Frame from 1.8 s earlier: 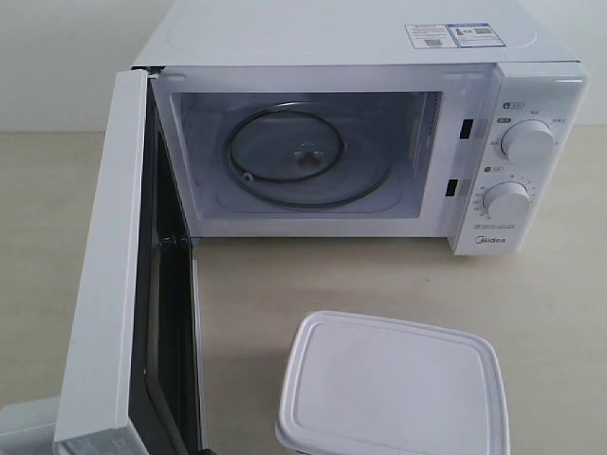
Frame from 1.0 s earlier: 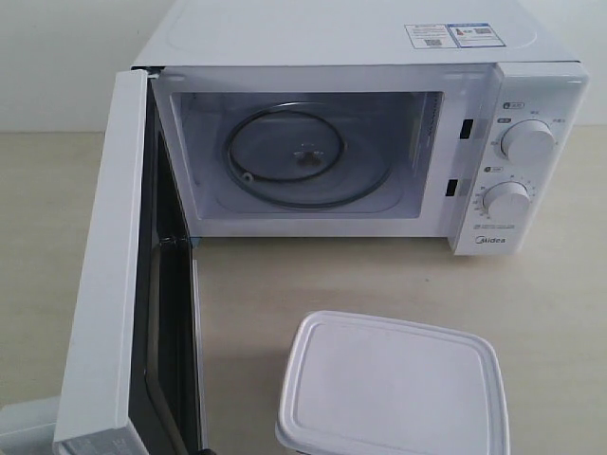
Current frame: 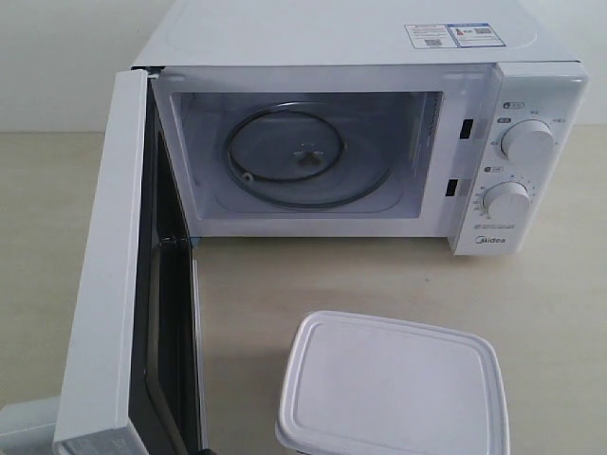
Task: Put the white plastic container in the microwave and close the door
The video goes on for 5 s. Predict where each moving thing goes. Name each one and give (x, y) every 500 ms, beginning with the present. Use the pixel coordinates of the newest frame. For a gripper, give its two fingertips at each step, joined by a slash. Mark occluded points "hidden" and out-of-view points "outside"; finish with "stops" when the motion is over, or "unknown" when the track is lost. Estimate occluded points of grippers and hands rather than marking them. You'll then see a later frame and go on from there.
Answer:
white plastic container: (390, 395) (390, 395) (390, 395) (390, 395) (389, 385) (388, 372) (366, 326) (353, 299) stops
robot's right gripper: outside (590, 173)/(590, 173) (448, 254)/(448, 254) (406, 383)/(406, 383) (410, 428)/(410, 428) outside (415, 311)/(415, 310) (425, 303)/(425, 303) (460, 295)/(460, 295) (445, 304)/(445, 304) (426, 289)/(439, 311)

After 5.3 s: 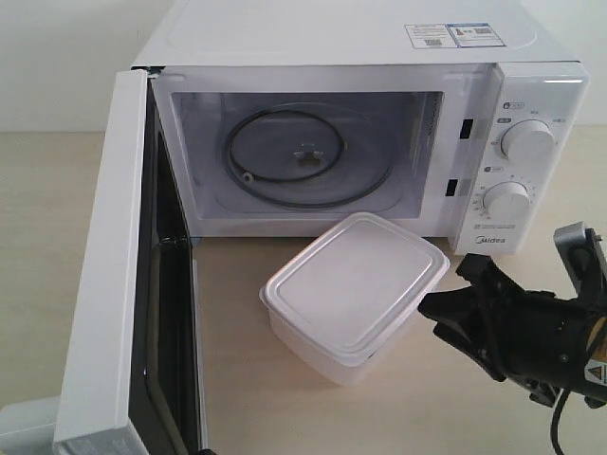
white plastic container: (353, 299) (353, 299) (353, 299) (353, 299) (350, 298) (345, 297) (325, 294) (320, 299) (309, 277) (308, 247) (298, 197)
robot's right gripper: (422, 301)/(437, 325) (421, 292)/(435, 318) (410, 285)/(426, 311) (404, 292)/(421, 318) (404, 291)/(421, 317) (383, 296)/(399, 322) (387, 291)/(391, 298) (386, 300)/(391, 307) (371, 282)/(376, 289) (358, 262)/(362, 269) (353, 208)/(356, 215)

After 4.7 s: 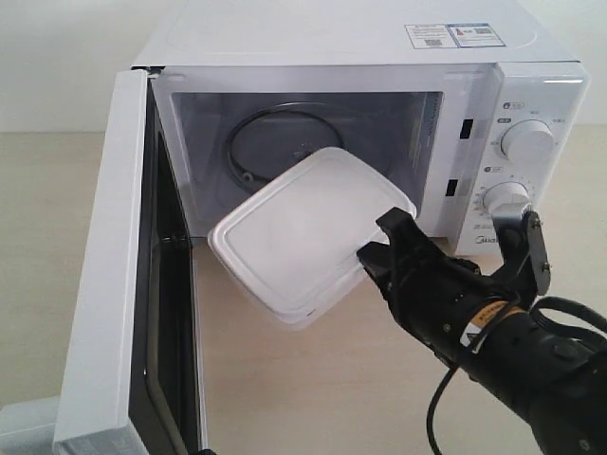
white plastic container: (310, 237) (289, 171) (285, 163) (318, 154) (311, 138) (307, 148) (305, 163) stops
robot's right gripper: (365, 251)/(368, 258) (334, 183)/(338, 191) (328, 171)/(330, 179) (355, 162)/(357, 170) (346, 141)/(348, 149) (340, 144)/(343, 152) (330, 135)/(343, 175) (322, 145)/(337, 185) (322, 183)/(345, 206) (262, 233)/(262, 233) (287, 220)/(288, 220)

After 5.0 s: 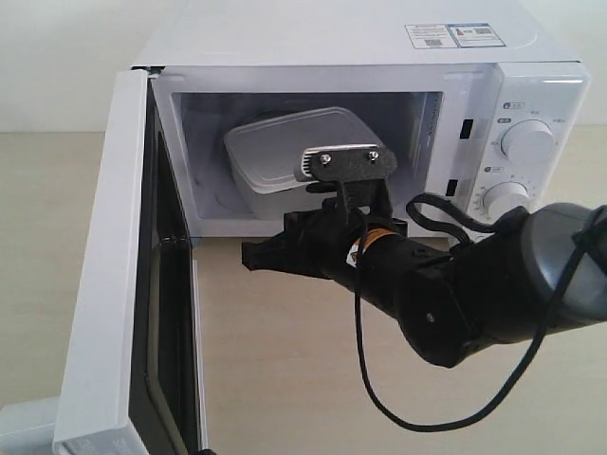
robot's right gripper: (287, 220)/(288, 220) (277, 210)/(277, 210) (302, 179)/(302, 179) (268, 200)/(268, 200) (346, 237)/(346, 237) (416, 223)/(416, 223) (420, 211)/(420, 211) outside outside outside outside

